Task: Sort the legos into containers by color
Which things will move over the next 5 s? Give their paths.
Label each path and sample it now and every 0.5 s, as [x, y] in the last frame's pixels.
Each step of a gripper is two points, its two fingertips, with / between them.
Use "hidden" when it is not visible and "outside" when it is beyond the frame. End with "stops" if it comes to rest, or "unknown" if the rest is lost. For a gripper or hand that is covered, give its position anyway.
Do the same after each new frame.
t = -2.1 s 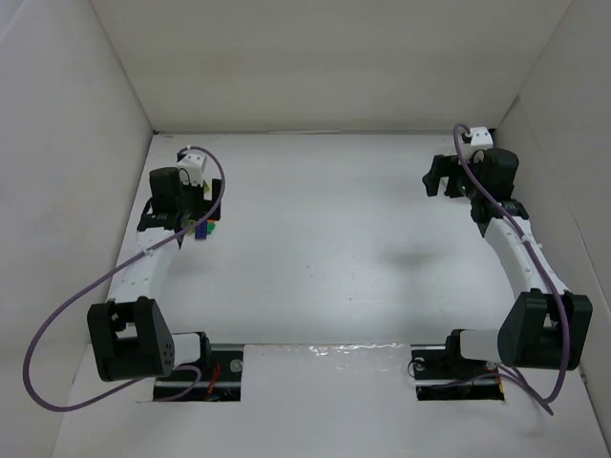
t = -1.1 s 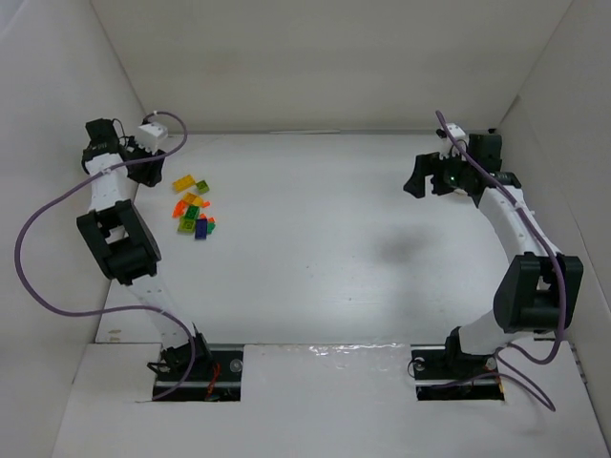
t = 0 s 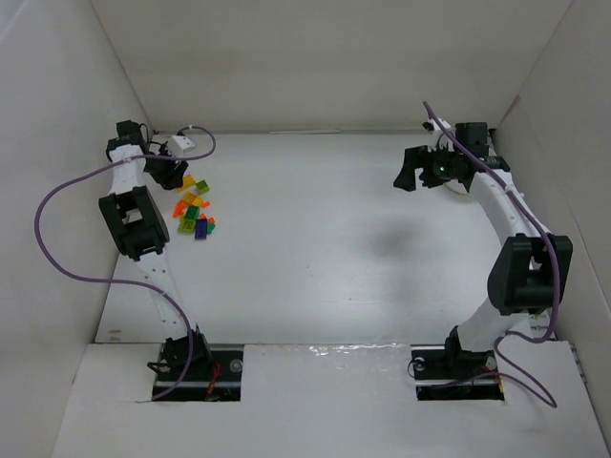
long yellow lego brick: [183, 182] [183, 182] [185, 182] [188, 182] [209, 175] [258, 162] [288, 166] [307, 168] [310, 169] stops
robot's left gripper: [176, 175]/[182, 184] [173, 176]/[182, 188] [174, 184]/[180, 193] [177, 187]/[181, 193] [195, 170]/[199, 177] [253, 164]/[256, 173] [282, 168]/[284, 177] [299, 169]/[302, 179] stops
robot's right gripper: [395, 183]/[418, 178] [393, 184]/[416, 178] [391, 183]/[414, 178] [388, 182]/[410, 176] [379, 172]/[396, 169] [364, 158]/[372, 163] [334, 155]/[347, 158] [322, 160]/[334, 164] [317, 160]/[329, 164] [310, 168]/[319, 171] [312, 167]/[317, 168]

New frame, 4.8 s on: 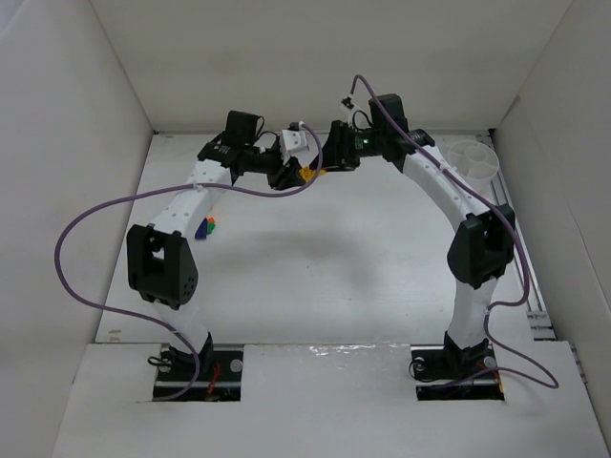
long yellow lego brick: [312, 172] [311, 171] [356, 160] [443, 150] [455, 160] [460, 155] [461, 158] [459, 164] hidden hidden hidden
robot's left gripper: [304, 172]/[306, 181] [304, 171]/[306, 181] [301, 165]/[308, 194] [272, 157]/[291, 178] [270, 160]/[290, 179] [270, 162]/[290, 180] [270, 161]/[290, 179] [249, 154]/[272, 168] [185, 181]/[209, 190] [183, 188]/[204, 202] [189, 188]/[200, 206]
robot's right gripper: [310, 167]/[318, 169] [312, 167]/[317, 168] [345, 159]/[350, 160] [450, 145]/[457, 145] [452, 159]/[459, 158] [458, 148]/[465, 148] [459, 153]/[465, 153] [452, 146]/[468, 146] [365, 159]/[377, 154] [361, 165]/[372, 162] [360, 170]/[371, 167]

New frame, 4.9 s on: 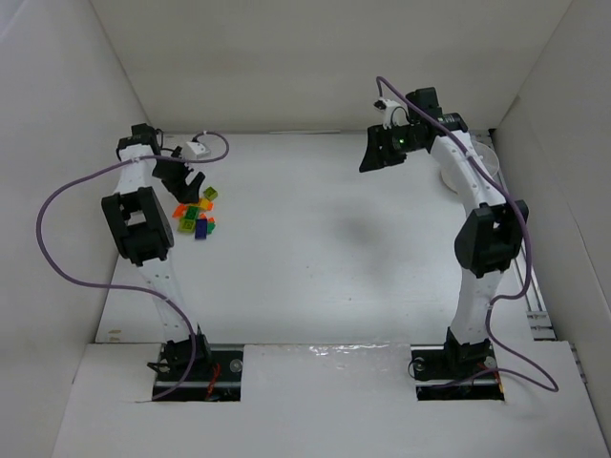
curved yellow lego brick: [199, 202] hidden hidden [200, 200] [201, 201] [239, 186] [269, 179] [282, 179] [289, 178] [289, 178] [353, 160]
robot's left gripper: [186, 183]/[198, 201] [197, 198]/[209, 217] [201, 197]/[208, 210] [193, 202]/[199, 211] [196, 203]/[200, 209] [224, 179]/[228, 187] [271, 181]/[274, 189] [280, 183]/[283, 191] [286, 179]/[288, 188] [286, 180]/[289, 189] [279, 171]/[287, 195]
robot's right gripper: [360, 170]/[371, 167] [359, 171]/[370, 168] [359, 172]/[370, 170] [360, 172]/[370, 170] [356, 173]/[365, 171] [336, 172]/[342, 177] [301, 179]/[308, 184] [290, 172]/[298, 176] [287, 175]/[295, 179] [289, 176]/[293, 178] [334, 156]/[337, 158]

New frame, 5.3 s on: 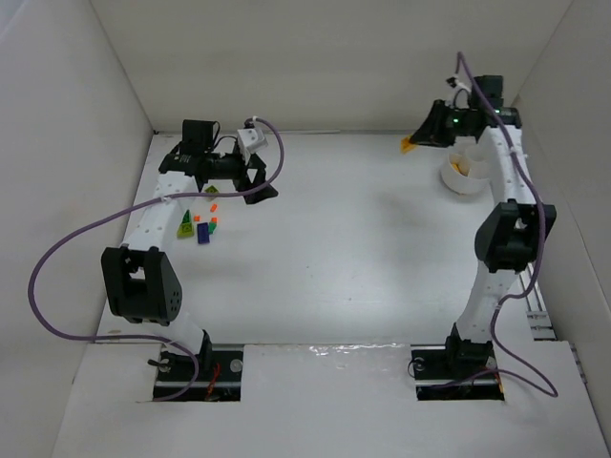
curved yellow lego brick: [409, 144] [461, 153] [462, 162] [463, 159] [457, 163] [457, 163] [457, 163] [457, 163] [457, 163] [457, 163] hidden
robot's left gripper: [267, 166]/[279, 193] [268, 167]/[281, 193] [268, 169]/[281, 194] [269, 171]/[281, 195] [262, 164]/[279, 186] [204, 166]/[230, 175] [183, 191]/[210, 204] [198, 187]/[212, 200] [201, 181]/[216, 196] [208, 186]/[215, 193] [215, 188]/[220, 193]
robot's right gripper: [409, 140]/[413, 142] [463, 150]/[468, 150] [463, 158]/[468, 158] [460, 153]/[469, 152] [454, 153]/[464, 153] [473, 154]/[483, 154] [405, 173]/[413, 172] [385, 176]/[392, 177] [382, 175]/[389, 176] [381, 174]/[389, 175] [372, 168]/[377, 171]

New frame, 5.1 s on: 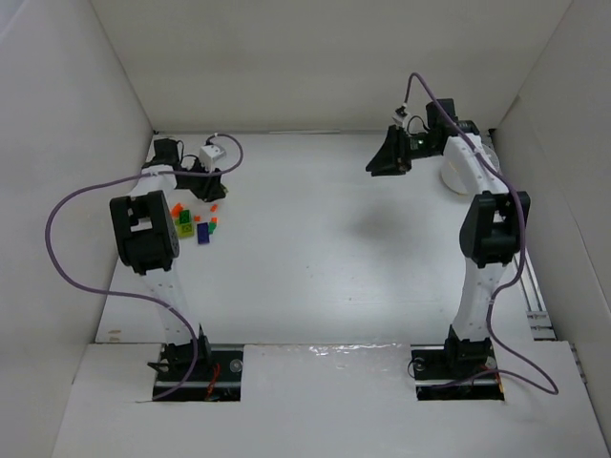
small lime green lego brick: [221, 190] [285, 177] [293, 179] [297, 179] [298, 178] [303, 178] [420, 157] [470, 166] [479, 170] [486, 167] [484, 167]
robot's left gripper: [221, 188]/[226, 194] [283, 173]/[287, 181] [294, 177]/[297, 184] [296, 176]/[299, 184] [297, 174]/[300, 182] [292, 167]/[304, 191] [271, 165]/[289, 186] [266, 158]/[288, 176] [267, 158]/[289, 174] stops
robot's right gripper: [366, 169]/[370, 173] [314, 177]/[319, 183] [301, 170]/[308, 174] [295, 168]/[303, 172] [291, 175]/[297, 178] [297, 175]/[301, 177] [436, 153]/[441, 156] [476, 163]/[483, 166] [480, 169]/[486, 173] [489, 163]/[494, 167] [489, 162]/[494, 167]

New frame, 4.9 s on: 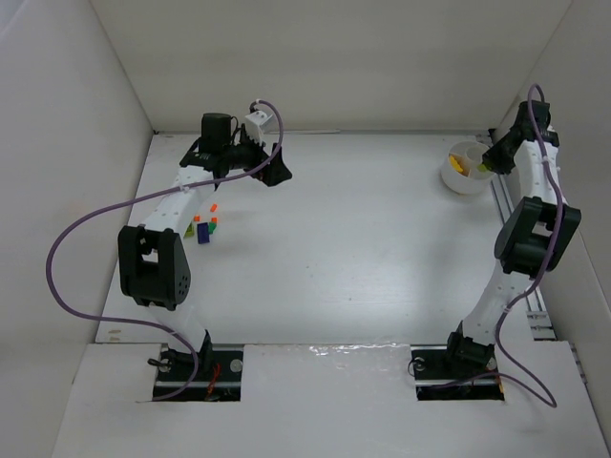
dark green square lego brick: [184, 217] [184, 217] [184, 217] [184, 217] [184, 217] [184, 217] [184, 217] [184, 217] hidden [207, 214] [207, 214]
robot's left gripper: [271, 159]/[292, 175] [271, 158]/[292, 174] [272, 159]/[293, 174] [273, 159]/[293, 175] [206, 173]/[229, 179] [171, 219]/[194, 235] [156, 234]/[180, 243] [174, 232]/[196, 241] [199, 210]/[217, 222] [197, 214]/[214, 227] [182, 211]/[196, 229]
robot's right gripper: [488, 164]/[493, 169] [486, 167]/[491, 172] [487, 166]/[492, 172] [486, 164]/[492, 171] [466, 147]/[472, 152] [412, 156]/[423, 158] [406, 162]/[417, 164] [409, 157]/[420, 160] [409, 161]/[420, 164] stops

